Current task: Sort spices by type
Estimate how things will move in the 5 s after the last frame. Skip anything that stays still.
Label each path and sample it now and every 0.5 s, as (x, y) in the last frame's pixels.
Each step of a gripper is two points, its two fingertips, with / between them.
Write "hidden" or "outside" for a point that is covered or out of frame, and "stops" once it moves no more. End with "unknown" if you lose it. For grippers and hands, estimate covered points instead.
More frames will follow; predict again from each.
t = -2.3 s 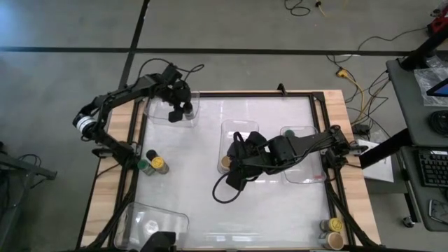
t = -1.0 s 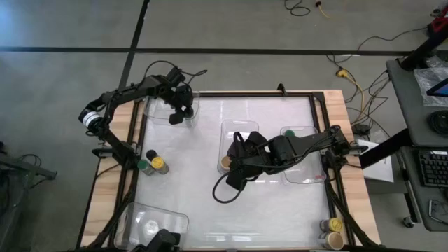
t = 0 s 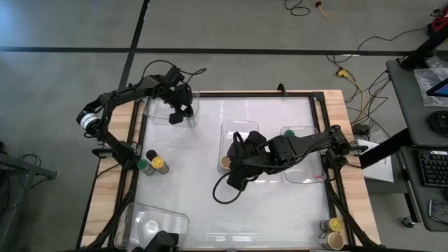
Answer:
robot's left gripper: (191, 108)/(190, 116) (190, 105)/(189, 113) (175, 122)/(174, 131) (150, 138)/(151, 147) (146, 142)/(147, 154) (152, 145)/(150, 157) (152, 147)/(151, 159) stops
robot's right gripper: (230, 166)/(237, 152) (230, 167)/(237, 151) (230, 154)/(235, 137) (227, 145)/(231, 128) (227, 148)/(233, 130) stops

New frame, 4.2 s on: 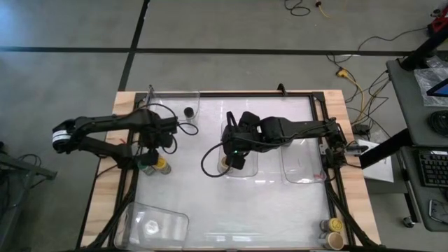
black-lidded spice jar: hidden hidden hidden hidden hidden (174, 104) hidden hidden hidden (181, 114) (181, 118)
robot's left gripper: (156, 148)/(154, 159) (155, 148)/(154, 159) (155, 149)/(154, 156) (163, 128)/(162, 137) (167, 108)/(168, 117) (168, 99)/(170, 106) (171, 102)/(173, 109) (176, 105)/(176, 112) (178, 107)/(177, 114) (180, 109)/(177, 116) (181, 112)/(179, 118)
robot's right gripper: (229, 148)/(235, 131) (229, 148)/(236, 131) (230, 148)/(236, 131) (230, 148)/(236, 130) (234, 150)/(240, 132) (242, 161)/(247, 142) (250, 161)/(256, 143) (257, 157)/(263, 138) (262, 152)/(267, 134) (267, 151)/(273, 133) (269, 150)/(275, 132)

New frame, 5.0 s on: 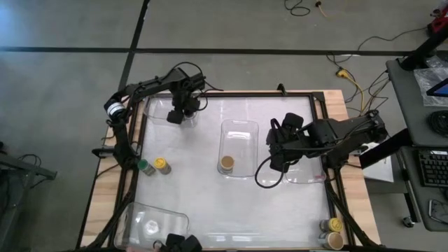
robot's left gripper: (181, 112)/(179, 118) (182, 111)/(180, 119) (182, 110)/(180, 119) (181, 107)/(180, 118) (179, 106)/(179, 118) (192, 103)/(199, 113) (213, 111)/(217, 123) (218, 138)/(219, 154) (222, 140)/(223, 156) stops
robot's right gripper: (269, 150)/(275, 132) (269, 151)/(275, 132) (269, 151)/(275, 132) (267, 151)/(274, 133) (266, 156)/(271, 137) (279, 177)/(282, 157) (291, 199)/(299, 182) (308, 232)/(321, 218) outside/(335, 238) outside/(342, 244) outside/(345, 239)

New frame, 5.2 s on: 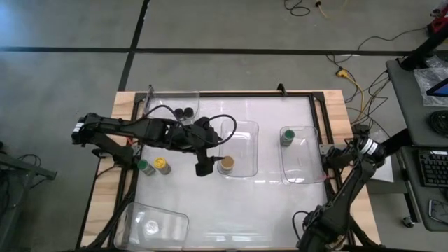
tan-lidded spice jar: (331, 241) (331, 241) (331, 241) (331, 241) (331, 241) hidden hidden hidden hidden hidden (242, 194)
robot's left gripper: (222, 141)/(224, 157) (222, 141)/(223, 158) (222, 141)/(223, 158) (222, 141)/(223, 158) (220, 142)/(221, 159) (219, 143)/(221, 159) (219, 143)/(221, 159) (219, 143)/(221, 159) (212, 142)/(213, 159) (197, 137)/(199, 154) (194, 138)/(197, 154)
robot's right gripper: outside/(343, 239) outside/(342, 241) outside/(333, 241) (315, 248)/(330, 237) outside/(335, 244) (311, 251)/(329, 244) (313, 249)/(328, 244) (308, 248)/(319, 239) (282, 229)/(288, 216) (263, 212)/(264, 197) (244, 198)/(241, 183)

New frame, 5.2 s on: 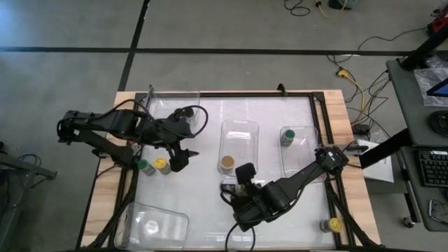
tan-lidded spice jar: (240, 189) (248, 174) (252, 159) hidden hidden hidden hidden hidden hidden hidden (240, 166)
robot's left gripper: (195, 138)/(198, 153) (194, 133)/(200, 148) (197, 121)/(204, 135) stops
robot's right gripper: (243, 193)/(239, 179) (251, 176)/(241, 167) (258, 162)/(247, 156) (254, 158)/(243, 153) (253, 160)/(241, 155) (251, 162)/(240, 157) (252, 163)/(240, 158) (250, 164)/(238, 159) (248, 165)/(236, 160) (249, 165)/(234, 159) (250, 165)/(237, 155)

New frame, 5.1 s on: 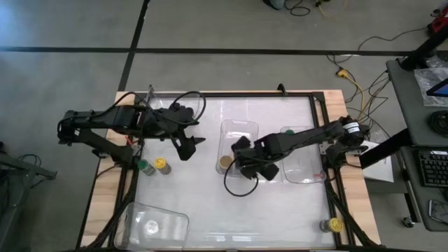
robot's left gripper: (199, 124)/(205, 139) (199, 124)/(205, 139) (199, 124)/(205, 139) (199, 124)/(205, 139) (199, 124)/(205, 139) (199, 124)/(205, 139) (199, 124)/(205, 139) (199, 124)/(205, 138) (200, 127)/(205, 142) (202, 134)/(205, 150) (215, 144)/(217, 161)
robot's right gripper: (255, 166)/(243, 154) (255, 165)/(250, 154) (253, 163)/(250, 157) (248, 161)/(246, 158) (249, 161)/(248, 157) (256, 140)/(255, 134) (265, 132)/(265, 129) (257, 127)/(257, 126) (260, 127)/(260, 126) (271, 171)/(272, 170) (301, 223)/(301, 216)

